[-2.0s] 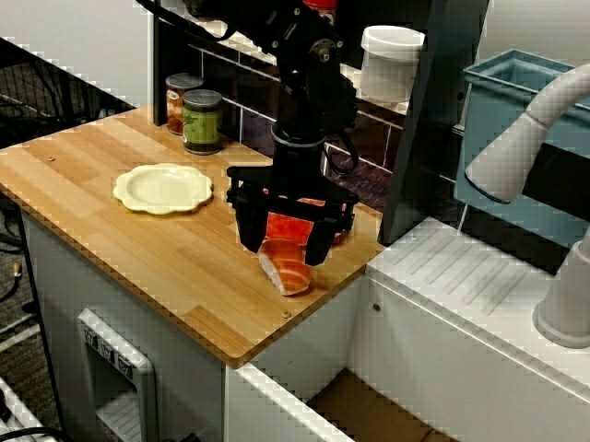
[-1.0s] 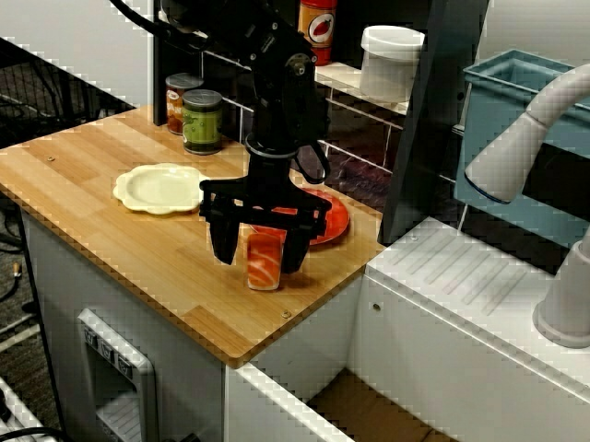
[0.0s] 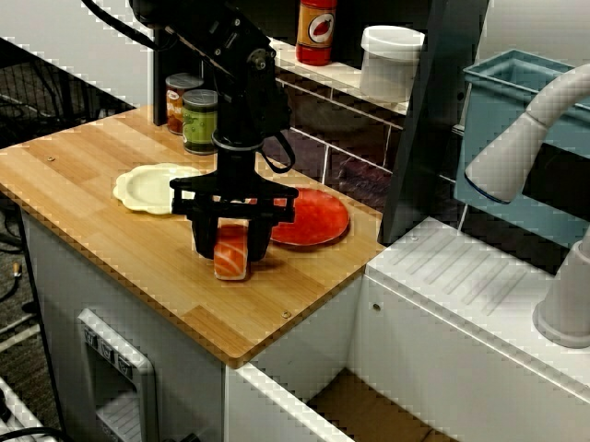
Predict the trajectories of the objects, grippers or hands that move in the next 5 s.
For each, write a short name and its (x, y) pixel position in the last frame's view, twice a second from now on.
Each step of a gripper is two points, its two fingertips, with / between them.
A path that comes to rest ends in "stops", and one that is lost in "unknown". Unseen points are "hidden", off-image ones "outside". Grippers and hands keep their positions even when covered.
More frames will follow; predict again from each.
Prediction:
salmon sushi toy: (232, 250) (208, 190) (165, 159) (127, 155) (118, 168) (141, 166) (152, 177) stops
black robot gripper: (206, 257)/(255, 261) (183, 196)/(232, 198) (144, 161)/(189, 167) (108, 155)/(149, 166) (100, 168)/(139, 180) (123, 167)/(161, 176) (123, 168)/(172, 176) (114, 173)/(163, 180) (119, 172)/(169, 178) (138, 166)/(189, 173) (188, 179)/(239, 189)

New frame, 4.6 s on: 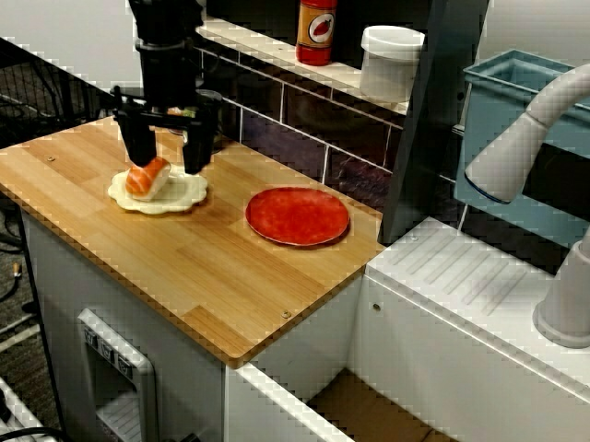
red round plate: (298, 216) (298, 216) (298, 216) (298, 216) (298, 216) (289, 216) (276, 215) (248, 222) (224, 228) (216, 231) (215, 232)
black robot gripper: (142, 165)/(193, 172) (200, 182)/(251, 194) (246, 198)/(286, 209) (268, 213)/(283, 218) (263, 225)/(275, 228) (254, 228)/(266, 232) (241, 229)/(253, 233) (210, 236)/(223, 240) (186, 243)/(199, 247) (168, 243)/(181, 247) (151, 224)/(172, 230)

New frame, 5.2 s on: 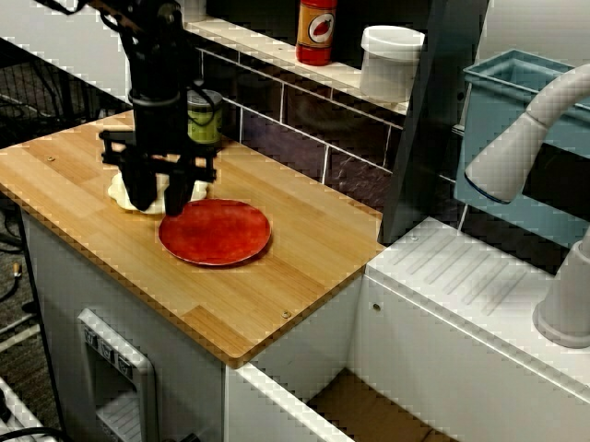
salmon sushi toy: (148, 178) (148, 178) (148, 178) (148, 177) (146, 174) (148, 172) (168, 175) (188, 178) (197, 196) (203, 218) (206, 231)
black robot gripper: (143, 209)/(173, 215) (120, 174)/(169, 183) (110, 162)/(158, 171) (110, 171)/(156, 180) (117, 181)/(157, 187) (126, 189)/(162, 194) (145, 191)/(181, 198) (163, 193)/(199, 202) (171, 208)/(208, 220) (175, 227)/(215, 242) (172, 233)/(215, 250)

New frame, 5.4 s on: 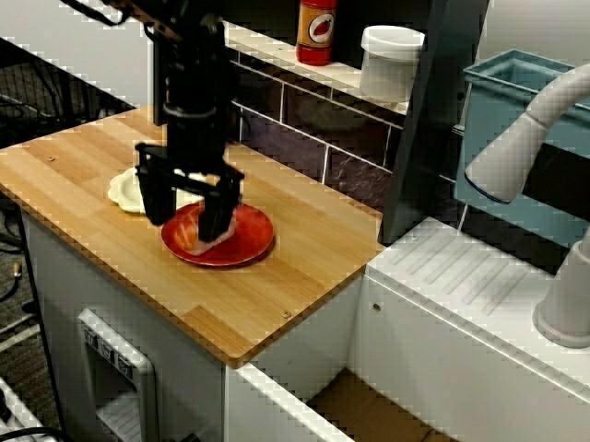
cream scalloped plate: (158, 190) (158, 190) (158, 190) (158, 190) (158, 190) (158, 191) (158, 190) (157, 186) (151, 176) (141, 166) (131, 156)
black robot gripper: (159, 224)/(208, 240) (135, 179)/(182, 188) (107, 168)/(152, 178) (128, 180)/(145, 185) (138, 189)/(149, 193) (144, 198)/(155, 201) (146, 193)/(157, 196) (144, 180)/(154, 183) (136, 171)/(146, 174) (121, 162)/(131, 165) (106, 153)/(116, 156)

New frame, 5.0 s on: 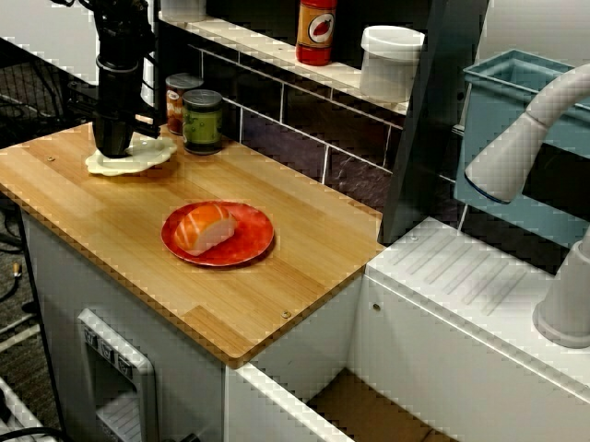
cream scalloped plate: (131, 156) (122, 156) stops
black robot gripper: (106, 153)/(116, 156) (97, 152)/(109, 156) (92, 146)/(116, 153) (95, 141)/(135, 150) (106, 145)/(145, 153) (139, 158)/(181, 168) (161, 171)/(205, 185) (165, 185)/(208, 198) (169, 211)/(214, 227) (168, 220)/(212, 236) (166, 229)/(210, 246)

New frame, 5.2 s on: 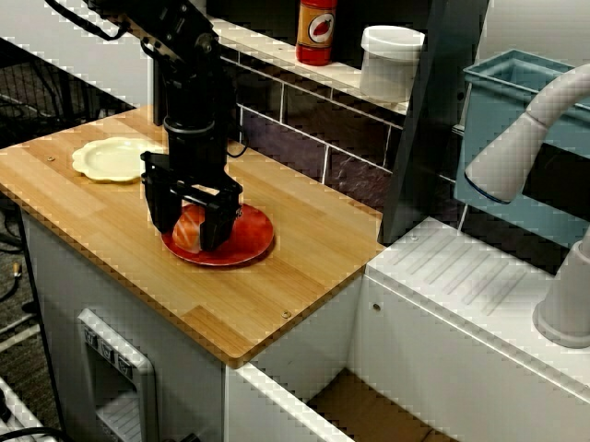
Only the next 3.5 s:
salmon sushi toy: (198, 227) (186, 221) (167, 204) (136, 175) (106, 145) (103, 146) (99, 147) (96, 149)
black robot gripper: (166, 232)/(209, 250) (159, 230)/(197, 244) (143, 217)/(178, 228) (114, 189)/(149, 197) (85, 161)/(120, 167) (79, 160)/(117, 166) (73, 159)/(114, 166) (67, 159)/(111, 166)

